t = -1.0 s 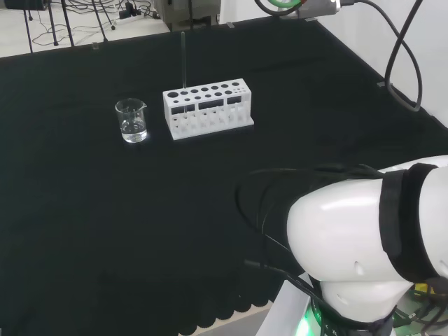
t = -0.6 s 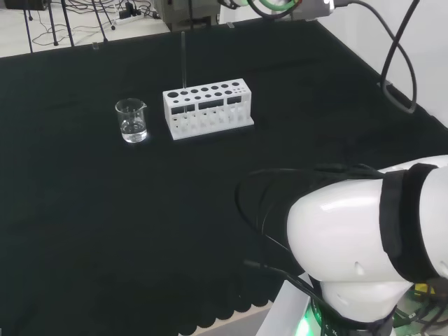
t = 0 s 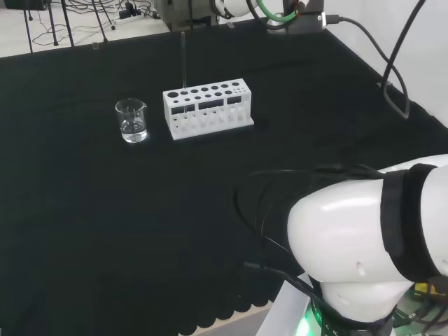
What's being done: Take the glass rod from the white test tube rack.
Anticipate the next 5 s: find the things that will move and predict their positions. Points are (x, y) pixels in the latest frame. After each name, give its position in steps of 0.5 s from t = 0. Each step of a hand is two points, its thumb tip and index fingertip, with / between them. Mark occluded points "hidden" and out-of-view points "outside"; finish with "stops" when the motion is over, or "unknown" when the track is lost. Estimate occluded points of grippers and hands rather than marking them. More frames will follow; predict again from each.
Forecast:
black and white robot hand: (214, 10)/(216, 1) (206, 4)/(209, 0) (198, 3)/(201, 0) outside (192, 2)/(195, 0) (186, 1)/(189, 0) (178, 16)/(181, 4) (174, 30)/(176, 14) (173, 36)/(175, 20) (179, 45)/(178, 29) (181, 48)/(178, 33)

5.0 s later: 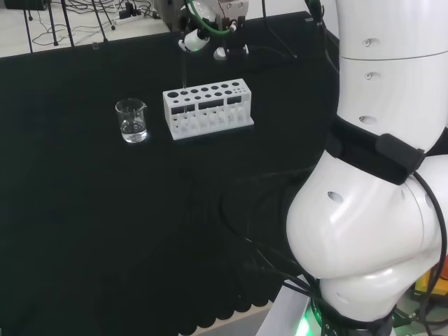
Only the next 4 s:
clear glass rod: (184, 76) (184, 76) (184, 76) (184, 76) (184, 75) (183, 74) (180, 51) (175, 35) (174, 29)
black and white robot hand: (181, 48)/(178, 33) (180, 50)/(178, 37) (182, 51)/(178, 41) (183, 51)/(179, 43) (183, 49)/(180, 43) (183, 46)/(180, 40) (180, 23)/(177, 17) (179, 8)/(176, 4) (178, 1)/(175, 0)

